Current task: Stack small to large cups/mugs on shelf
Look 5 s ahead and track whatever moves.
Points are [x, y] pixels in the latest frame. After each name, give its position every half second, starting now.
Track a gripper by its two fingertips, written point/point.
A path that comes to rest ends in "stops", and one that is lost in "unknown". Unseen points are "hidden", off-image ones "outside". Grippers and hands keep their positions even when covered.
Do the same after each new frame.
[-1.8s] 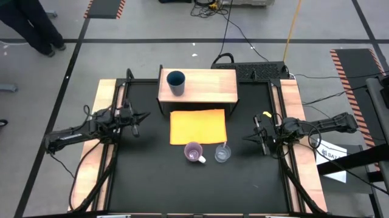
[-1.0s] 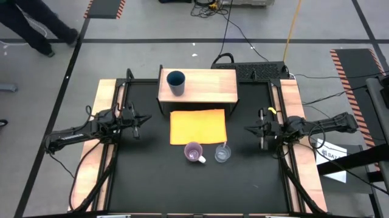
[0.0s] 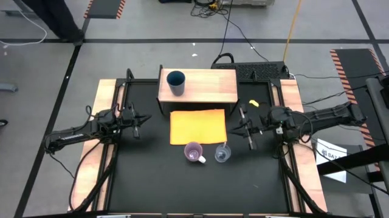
right gripper: [227, 133]/[227, 131] [217, 126]/[217, 125] [208, 129]/[208, 128] [201, 131]/[200, 130] [196, 131]/[195, 130] [195, 129]/[194, 128] [193, 138]/[191, 137] [194, 142]/[193, 141] [194, 144]/[194, 143] stops

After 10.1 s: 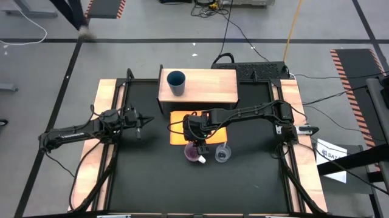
purple mug with white handle: [194, 152] [194, 152] [194, 152] [194, 152] [196, 152] [194, 151] [194, 147] [198, 142] [202, 136] [201, 128] [211, 127]
right gripper: [194, 147]/[193, 141] [194, 147]/[193, 142] [194, 146]/[193, 143] [193, 146]/[193, 143] [194, 145]/[193, 143] [191, 143]/[190, 141] [190, 139]/[189, 137] [194, 133]/[194, 131] [199, 127]/[199, 125] [199, 119]/[198, 117] [209, 117]/[209, 116]

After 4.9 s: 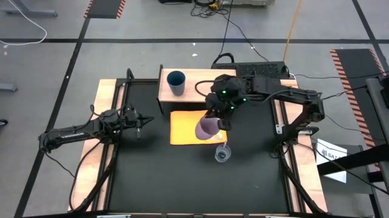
purple mug with white handle: [207, 128] [223, 127] [231, 128] [237, 129] [237, 130] [234, 130] [232, 127] [232, 124] [230, 120] [228, 116] [227, 112]
right gripper: [205, 118]/[205, 116] [223, 116]/[223, 114] [233, 118]/[232, 116] [240, 120]/[239, 118] [241, 121]/[240, 119] [239, 121]/[239, 119] [239, 119]/[239, 117] [239, 116]/[239, 114] [238, 112]/[238, 110] [237, 108]/[237, 106] [236, 104]/[236, 102]

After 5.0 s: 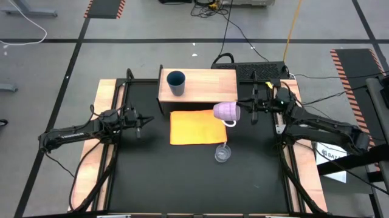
purple mug with white handle: [227, 112] [220, 99] [213, 86] [209, 76] [209, 71] [208, 78] [205, 80] [206, 81] [204, 84] [204, 85] [203, 88]
right gripper: [236, 104]/[236, 102] [228, 90]/[228, 88] [220, 77]/[219, 75] [215, 67]/[214, 65] [214, 62]/[213, 60] [211, 69]/[210, 67] [206, 71]/[205, 69] [206, 71]/[205, 69] [204, 75]/[203, 73] [204, 76]/[202, 74] [203, 78]/[202, 77]

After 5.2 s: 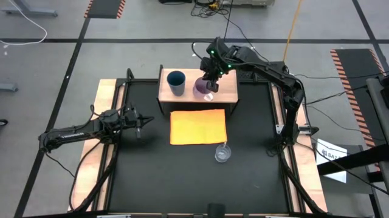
purple mug with white handle: [202, 88] [202, 89] [204, 88] [205, 87] [206, 88] [207, 90] [208, 90] [211, 89] stops
right gripper: [202, 79]/[202, 78] [202, 80]/[201, 78] [204, 79]/[203, 77] [205, 78]/[204, 76] [205, 79]/[204, 78] [206, 81]/[205, 79] [207, 81]/[206, 79] [209, 80]/[208, 78] [211, 82]/[210, 79] stops

